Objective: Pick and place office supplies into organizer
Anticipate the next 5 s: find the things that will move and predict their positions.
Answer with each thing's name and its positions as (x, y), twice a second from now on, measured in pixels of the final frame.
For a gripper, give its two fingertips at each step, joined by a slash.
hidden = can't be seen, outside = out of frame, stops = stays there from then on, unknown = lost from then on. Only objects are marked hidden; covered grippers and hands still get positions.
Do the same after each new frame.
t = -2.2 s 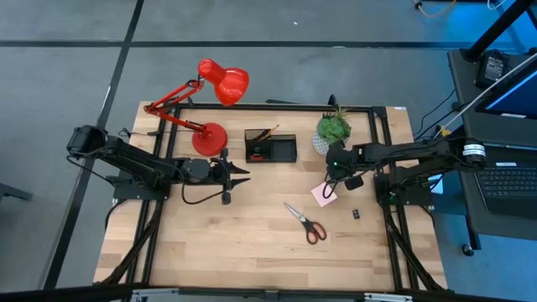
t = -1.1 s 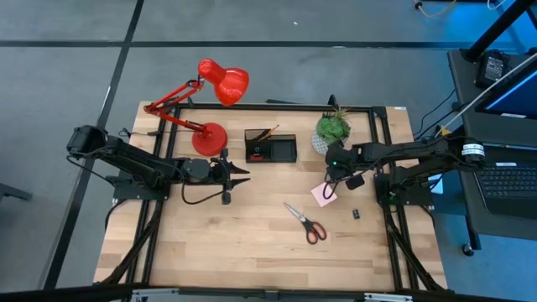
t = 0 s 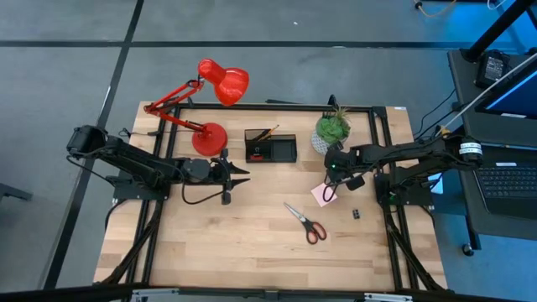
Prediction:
robot's right gripper: (337, 170)/(334, 165) (336, 170)/(334, 165) (337, 169)/(334, 165) (337, 168)/(334, 164) (338, 169)/(336, 165) (338, 166)/(336, 162) (339, 170)/(337, 165) (339, 169)/(337, 165) (339, 167)/(338, 165) (338, 166)/(338, 166) (329, 158)/(329, 158)

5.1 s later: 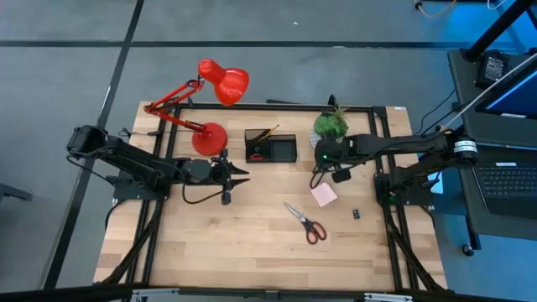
small black binder clip: hidden (286, 149) (263, 150) (258, 152) stops
robot's right gripper: (324, 156)/(324, 156) (286, 155)/(286, 155) (263, 158)/(263, 158) (261, 156)/(261, 156) (261, 157)/(261, 156) (263, 158)/(262, 156) (268, 157)/(268, 147) (308, 180)/(308, 170) (344, 193)/(352, 186) (356, 208)/(364, 203) (354, 218)/(361, 213)

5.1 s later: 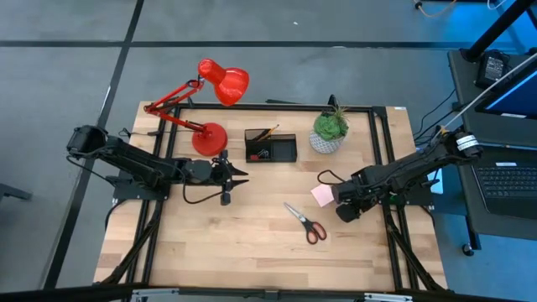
larger black binder clip: (356, 214) hidden hidden hidden hidden (278, 172) (262, 157) (259, 154) stops
robot's right gripper: (353, 218)/(361, 213) (357, 217)/(360, 215) (357, 216)/(357, 216) (343, 218)/(343, 218) (306, 196)/(306, 195) (280, 174)/(280, 174) (268, 157)/(268, 157) (267, 155)/(267, 155) stops

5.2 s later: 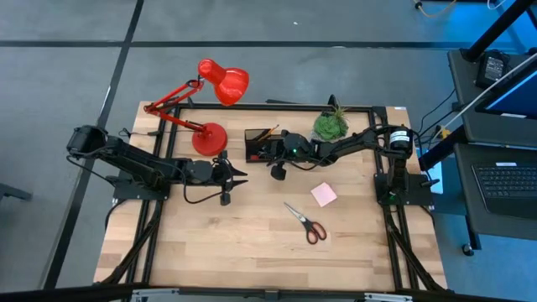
robot's left gripper: (248, 175)/(248, 180) (248, 175)/(248, 180) (248, 175)/(248, 180) (248, 175)/(248, 180) (247, 176)/(248, 181) (247, 176)/(248, 181) (248, 176)/(249, 181) (274, 192)/(273, 197) (289, 203)/(287, 207) stops
robot's right gripper: (264, 153)/(264, 153) (264, 153)/(264, 153) (264, 154)/(265, 153) (264, 156)/(265, 152) (275, 165)/(276, 161) (304, 189)/(304, 184) (318, 204)/(318, 200) (324, 214)/(324, 210) (325, 217)/(327, 213) (324, 216)/(325, 212) (319, 215)/(321, 211)

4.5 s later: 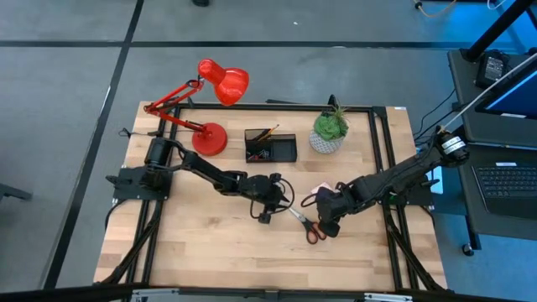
robot's right gripper: (324, 216)/(325, 212) (319, 215)/(321, 211) (318, 215)/(321, 211) (318, 215)/(320, 211) (317, 221)/(319, 217) (321, 229)/(326, 224) (325, 230)/(334, 223) (316, 235)/(323, 231) stops

